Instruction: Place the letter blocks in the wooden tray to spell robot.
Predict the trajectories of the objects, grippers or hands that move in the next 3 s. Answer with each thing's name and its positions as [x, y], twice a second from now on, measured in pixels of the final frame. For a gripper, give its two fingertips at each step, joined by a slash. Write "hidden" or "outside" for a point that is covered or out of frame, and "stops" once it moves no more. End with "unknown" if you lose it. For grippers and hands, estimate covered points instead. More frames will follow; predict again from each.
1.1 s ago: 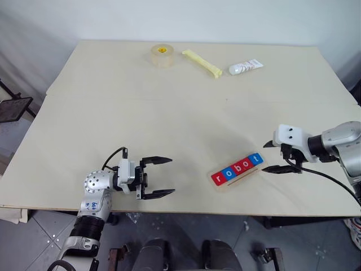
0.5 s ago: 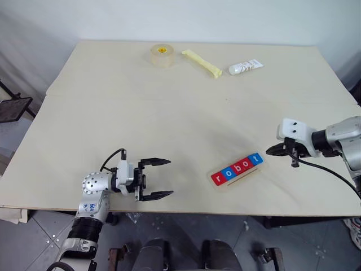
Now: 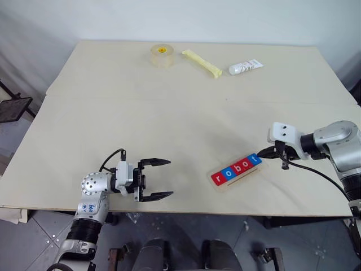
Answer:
red letter r block: [219, 179] [218, 178] [214, 174] [211, 168] [210, 166] stops
blue letter o block: [228, 173] [228, 173] [225, 170] [223, 167] stops
blue letter t block: [254, 160] [254, 160] [254, 162] [255, 166] [255, 168] stops
left gripper: [171, 162]/[174, 193] [171, 163]/[174, 193] [170, 163]/[174, 194] [171, 162]/[174, 192] [172, 159]/[174, 189] [169, 155]/[172, 185] [161, 142]/[165, 169]
right gripper: [257, 154]/[257, 155] [250, 149]/[249, 151] [248, 149]/[247, 151] [251, 153]/[251, 155] [252, 155]/[252, 157] [261, 144]/[260, 146] [287, 156]/[284, 178]

